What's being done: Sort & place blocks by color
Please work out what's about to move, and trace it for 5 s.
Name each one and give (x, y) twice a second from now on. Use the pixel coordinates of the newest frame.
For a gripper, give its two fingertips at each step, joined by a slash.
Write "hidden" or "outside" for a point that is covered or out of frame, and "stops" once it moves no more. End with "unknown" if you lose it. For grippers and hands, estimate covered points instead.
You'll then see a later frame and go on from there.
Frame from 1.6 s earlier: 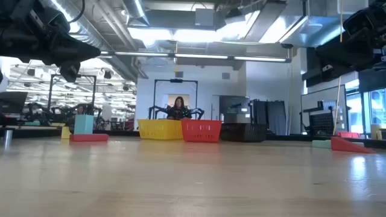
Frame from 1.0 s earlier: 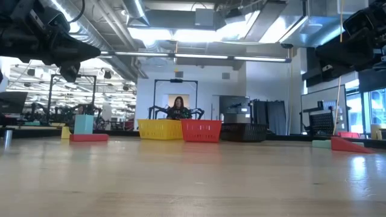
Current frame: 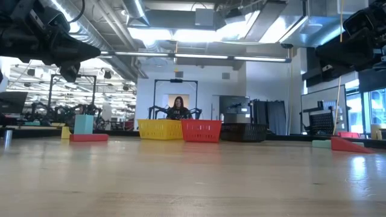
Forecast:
robot's left gripper: (100, 53)/(100, 53) (100, 53)/(100, 53) (100, 53)/(100, 53) (100, 53)/(100, 53) (100, 53)/(100, 53) (100, 53)/(100, 53) (101, 52)/(101, 52) (110, 36)/(110, 31) (76, 60)/(84, 56) (85, 82)/(94, 83) (84, 90)/(96, 92)

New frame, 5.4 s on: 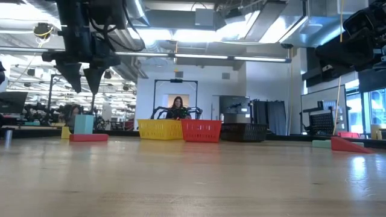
green rectangular block: (83, 127) (83, 127) (88, 122) (114, 94) (140, 67) (161, 43) (163, 33) (164, 25) (164, 20) (166, 4) (170, 0)
robot's left gripper: (80, 91)/(95, 93) (79, 97)/(94, 99) (75, 113)/(92, 115) (74, 125)/(90, 125) (95, 115)/(103, 114) (161, 34)/(164, 25) (163, 31)/(165, 22) (162, 31)/(165, 22) (164, 28)/(165, 19) outside (169, 1)/outside
robot's right gripper: (317, 53)/(315, 54) (317, 53)/(315, 54) (317, 53)/(315, 54) (317, 53)/(315, 54) (317, 53)/(315, 54) (317, 53)/(315, 54) (317, 53)/(315, 54) (316, 47)/(315, 48) outside outside (275, 0)/(275, 2)

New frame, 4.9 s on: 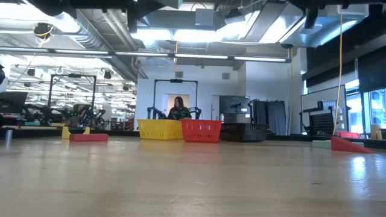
green rectangular block: (169, 1) (171, 0) hidden (220, 0) (220, 0) (244, 11) (252, 20) (251, 71) hidden hidden hidden
robot's left gripper: (168, 1)/outside outside outside outside outside (182, 12)/outside (168, 2)/outside (166, 2)/outside stops
robot's right gripper: outside outside/(268, 0) outside/(241, 9) outside/(219, 10) outside/(219, 1) (245, 11)/(246, 21) (253, 19)/(254, 27) (243, 59)/(248, 63) (245, 121)/(251, 122) (239, 131)/(246, 132) (236, 116)/(249, 119)

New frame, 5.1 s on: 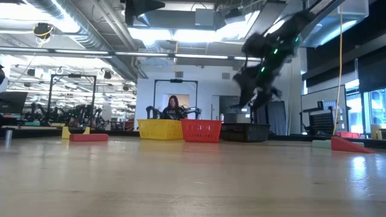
flat green plank: (337, 145) (337, 145) (337, 145) (337, 145) (337, 145) (337, 145) (315, 124) (279, 89) (243, 55) (235, 47) (235, 46)
robot's right gripper: (239, 108)/(251, 111) (258, 10)/(256, 32) (263, 4)/(260, 26) (304, 102)/(316, 106) (316, 131)/(324, 129) (316, 144)/(320, 140) (319, 146)/(322, 144) (277, 105)/(279, 108) (230, 33)/(232, 41) (230, 30)/(231, 38) (229, 29)/(231, 36)

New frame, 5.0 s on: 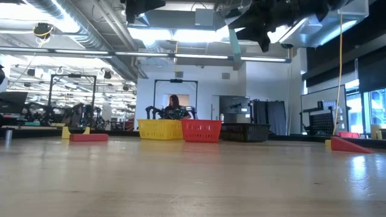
flat green plank: (235, 46) (249, 94) hidden hidden hidden hidden hidden hidden hidden hidden hidden
robot's right gripper: (229, 29)/(231, 36) (238, 84)/(242, 85) (238, 120)/(243, 120) (236, 121)/(245, 121) (232, 83)/(239, 90) (251, 9)/(248, 28) outside/(251, 18) outside/(252, 18) outside/(318, 22) outside outside

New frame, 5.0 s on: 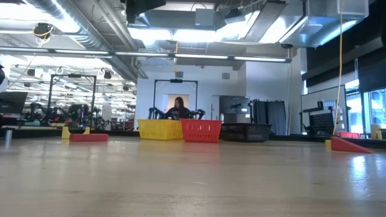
small green block: hidden hidden hidden hidden hidden (279, 6) (227, 12) (231, 17) (234, 22) hidden hidden
robot's right gripper: outside outside outside outside outside outside/(280, 13) (221, 4)/(220, 14) (226, 7)/(225, 17) (230, 30)/(232, 39) (244, 100)/(249, 102) (245, 126)/(250, 127)

